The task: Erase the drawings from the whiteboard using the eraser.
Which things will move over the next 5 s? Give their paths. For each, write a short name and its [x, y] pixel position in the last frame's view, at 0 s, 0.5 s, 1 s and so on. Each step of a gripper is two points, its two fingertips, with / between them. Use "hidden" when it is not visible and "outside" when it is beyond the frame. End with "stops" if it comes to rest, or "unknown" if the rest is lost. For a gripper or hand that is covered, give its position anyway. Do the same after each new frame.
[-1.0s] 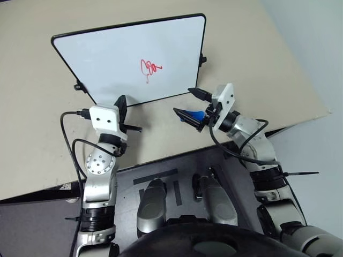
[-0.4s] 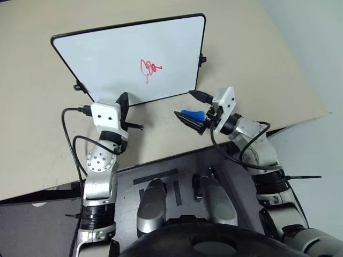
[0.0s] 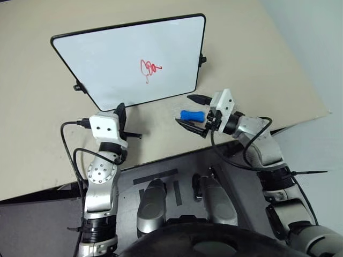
blue bone-shaped eraser: [192, 116] [192, 116] [193, 113] [186, 109] [161, 89] [154, 82] [153, 52] [155, 76] [160, 46] [163, 73] [161, 77]
left gripper: [122, 103]/[124, 105] [133, 102]/[135, 104] [134, 100]/[136, 102] [132, 99]/[133, 101] [130, 106]/[131, 108] [129, 105]/[131, 108] [130, 102]/[131, 104] [131, 102]/[132, 104] stops
right gripper: [186, 96]/[175, 119] [191, 114]/[185, 138] [192, 110]/[187, 127] [185, 109]/[183, 112] [160, 90]/[159, 93] [153, 82]/[152, 86] [152, 54]/[151, 58] [155, 77]/[154, 81] [159, 47]/[158, 51] [162, 74]/[161, 78] [161, 78]/[160, 81]

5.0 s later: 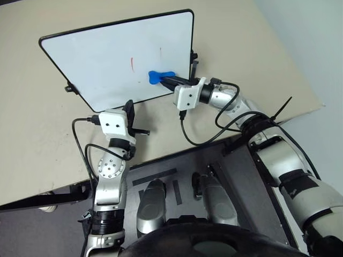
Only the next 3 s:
blue bone-shaped eraser: [161, 77] [154, 79] [147, 81] [140, 87] [142, 88] [144, 89] [159, 104]
right gripper: [161, 78]/[160, 81] [154, 80]/[153, 84] [147, 82]/[146, 86] [140, 88]/[139, 91] [142, 89]/[141, 93] [144, 90]/[143, 94] [159, 105]/[159, 108]

